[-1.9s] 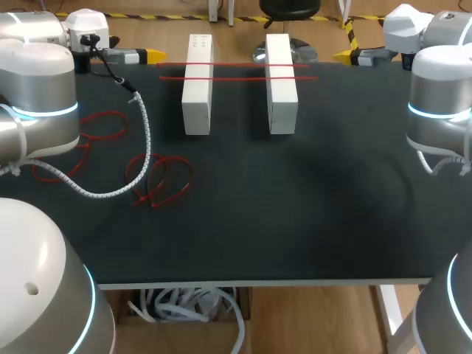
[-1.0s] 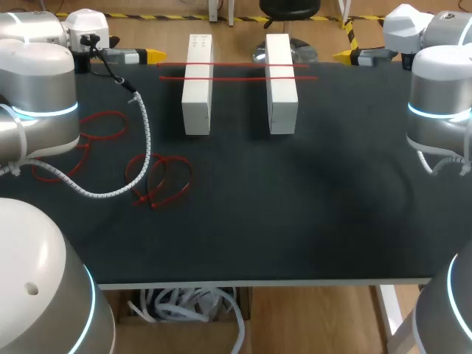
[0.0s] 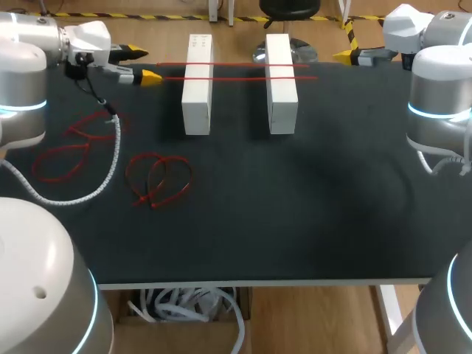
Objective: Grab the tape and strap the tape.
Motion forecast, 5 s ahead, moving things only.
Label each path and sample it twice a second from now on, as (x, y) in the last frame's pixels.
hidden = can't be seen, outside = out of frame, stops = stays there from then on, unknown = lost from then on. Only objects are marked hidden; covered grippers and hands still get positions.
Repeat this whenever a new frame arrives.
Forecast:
robot's left gripper: (149, 64) (153, 66) (157, 68) (160, 70) (160, 70) (159, 72) (160, 75) stops

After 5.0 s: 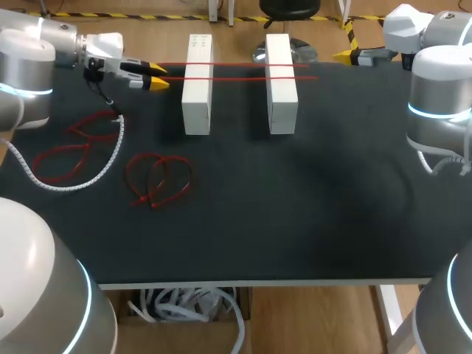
red zip tie: (238, 78) (238, 78) (238, 78) (238, 78) (238, 78) (237, 74) (237, 69) (240, 53) (250, 28) (256, 14) (261, 7)
robot's left gripper: (163, 77) (162, 77) (161, 76) (161, 77) (160, 77) (160, 78) (160, 67) (160, 41) (172, 20) (179, 12) (181, 7)

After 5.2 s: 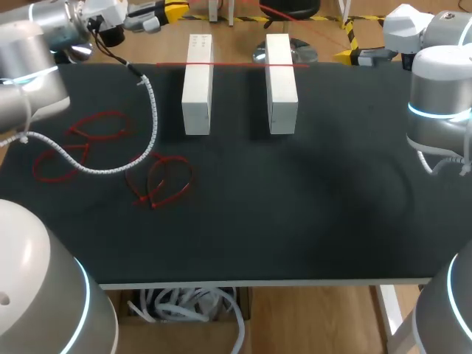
robot's right gripper: (358, 39) (358, 39) (358, 39) (364, 37) (361, 36) (352, 35) (347, 30) (353, 29) (342, 33) (338, 39) (333, 31)

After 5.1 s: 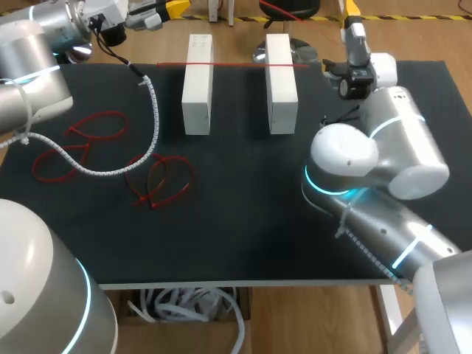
robot's right gripper: (335, 34) (334, 30) (336, 26) (335, 22) (338, 18) (342, 19) (344, 20) (343, 20) (342, 20) (340, 21) (337, 21)

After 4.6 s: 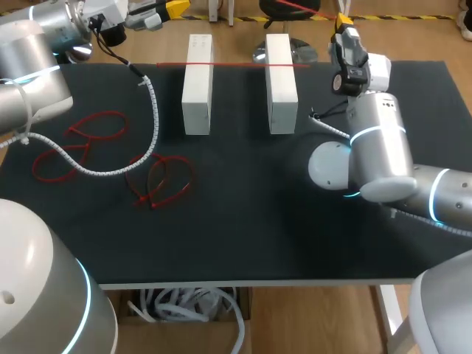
red zip tie: (270, 0) (270, 0) (270, 0) (270, 0) (266, 4) (263, 13) (262, 20) (261, 21) (258, 30) (254, 32) (252, 41)
robot's left gripper: (183, 2) (183, 2) (183, 2) (183, 3) (180, 3) outside outside outside outside outside (170, 10)
robot's right gripper: (339, 21) (337, 21) (336, 21) (336, 21) (338, 23) (336, 27) (335, 27) (334, 28) (329, 27) (324, 30) (324, 33)

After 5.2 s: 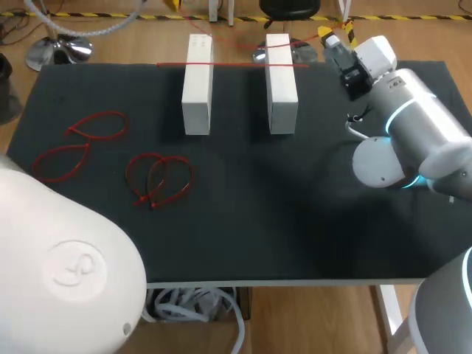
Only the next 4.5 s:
red zip tie: (252, 46) (252, 49) (252, 53) (251, 59) (255, 63) stops
robot's left gripper: (179, 0) outside (181, 2) (184, 13) (194, 8) (200, 6) (203, 5) (203, 6) (196, 15) (198, 10)

